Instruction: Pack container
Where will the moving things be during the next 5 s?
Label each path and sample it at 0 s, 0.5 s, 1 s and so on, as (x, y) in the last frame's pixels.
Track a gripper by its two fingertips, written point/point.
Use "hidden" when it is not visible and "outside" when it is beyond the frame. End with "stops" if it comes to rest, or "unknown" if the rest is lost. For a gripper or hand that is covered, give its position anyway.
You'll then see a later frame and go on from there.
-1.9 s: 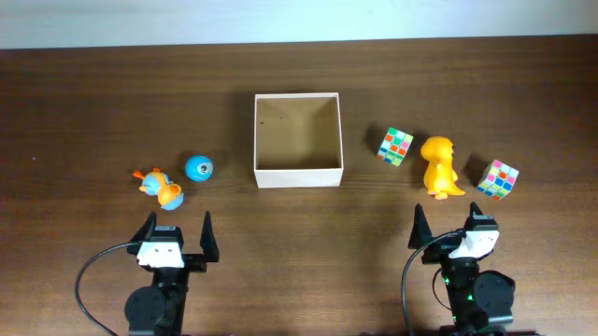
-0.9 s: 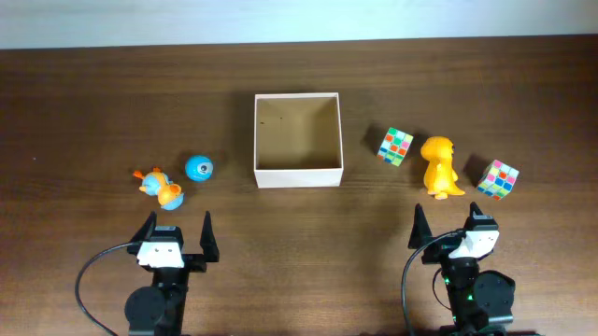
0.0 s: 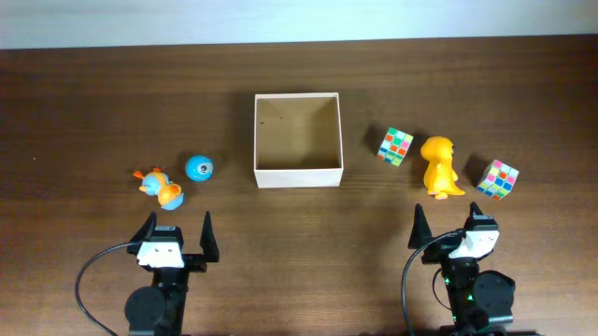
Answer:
robot's right gripper: (419, 205)/(467, 204) (419, 205)/(467, 204) (420, 205)/(467, 204) (428, 203)/(478, 203) (402, 126)/(449, 127) (369, 121)/(402, 139) (373, 126)/(408, 151) (373, 134)/(408, 156) (377, 131)/(412, 152) (381, 143)/(403, 155) (382, 144)/(402, 152)

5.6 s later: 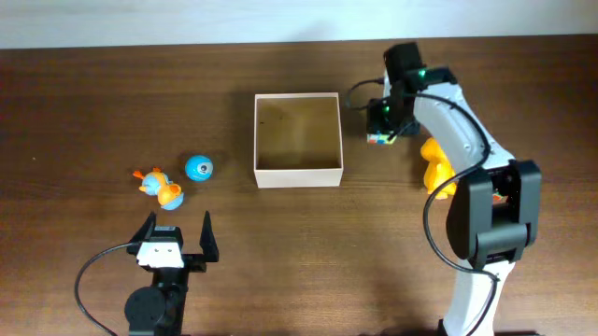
multicoloured puzzle cube: (381, 128) (330, 101) (275, 104) hidden hidden hidden hidden (271, 126) (272, 126) (270, 127) (268, 127)
robot's right gripper: (369, 129)/(390, 130) (326, 97)/(340, 94) (251, 115)/(271, 107) (262, 116)/(284, 112) (260, 115)/(282, 112) (261, 120)/(282, 118) (256, 117)/(285, 116) (283, 121)/(288, 121) (291, 114)/(296, 114) (287, 117)/(292, 117) (282, 119)/(287, 118)

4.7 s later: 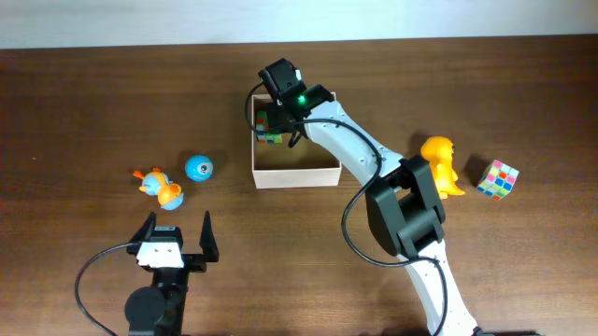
robot's right gripper: (284, 118)/(288, 117) (283, 122)/(294, 120) (287, 96)/(309, 91) (390, 56)/(423, 63) (446, 99)/(480, 109) (481, 144)/(510, 164) (478, 159)/(513, 187) (477, 154)/(512, 181) (480, 155)/(513, 183) (476, 163)/(505, 188) (481, 166)/(501, 183)

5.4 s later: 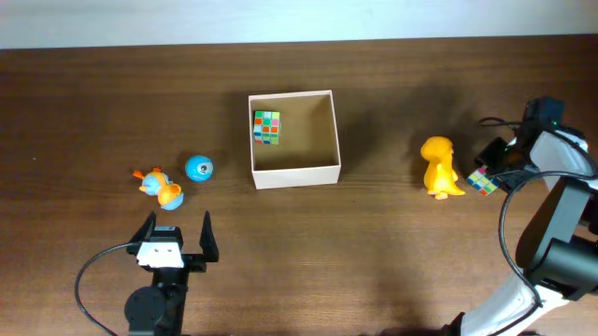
multicoloured puzzle cube: (486, 177) (489, 160) (457, 117) (353, 98) hidden hidden (293, 122) hidden (291, 125) stops
robot's right gripper: (477, 167)/(495, 182) (480, 148)/(497, 162) (455, 99)/(467, 109) (344, 90)/(354, 90) (282, 113)/(303, 108) (290, 115)/(312, 111) (288, 117)/(309, 115) (281, 114)/(309, 112) (289, 121)/(306, 119) (309, 119)/(317, 116) (310, 120)/(317, 118)

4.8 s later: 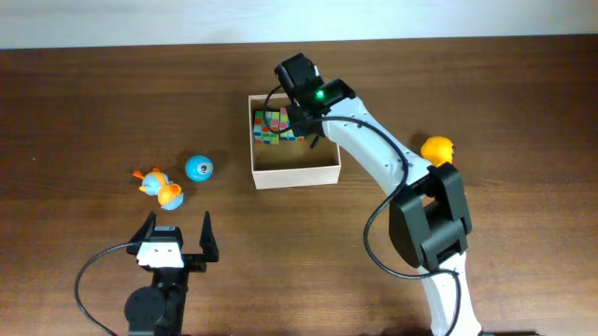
open white cardboard box: (294, 139) (294, 139) (290, 139) (297, 139) (306, 140) stops
robot's right gripper: (310, 119)/(318, 116) (308, 122)/(316, 120) (301, 117)/(309, 115) (311, 124)/(319, 122) (326, 125)/(334, 124) (327, 132)/(335, 133) (321, 138)/(327, 141) (325, 148)/(330, 151) (320, 149)/(325, 153) (315, 134)/(321, 138) (334, 132)/(343, 133)

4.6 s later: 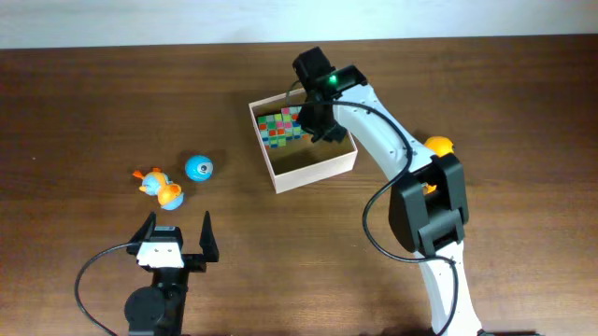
multicoloured puzzle cube: (271, 131) (273, 131) (274, 132) (275, 133) (275, 133) (278, 132) (278, 132) (277, 132) (279, 129) (282, 126) (285, 124)
open white cardboard box: (303, 138) (304, 138) (306, 138) (306, 138) (306, 138) (306, 138) (306, 138) (306, 137) (309, 136) (313, 134) (316, 133)
robot's right gripper: (316, 130)/(323, 133) (337, 136)/(346, 137) (337, 149)/(345, 149) (322, 151)/(331, 151) (295, 129)/(303, 126) (250, 106)/(261, 98) (244, 119)/(253, 110) (252, 113)/(262, 104) (259, 106)/(269, 97) (267, 92)/(278, 86) (276, 102)/(301, 92)

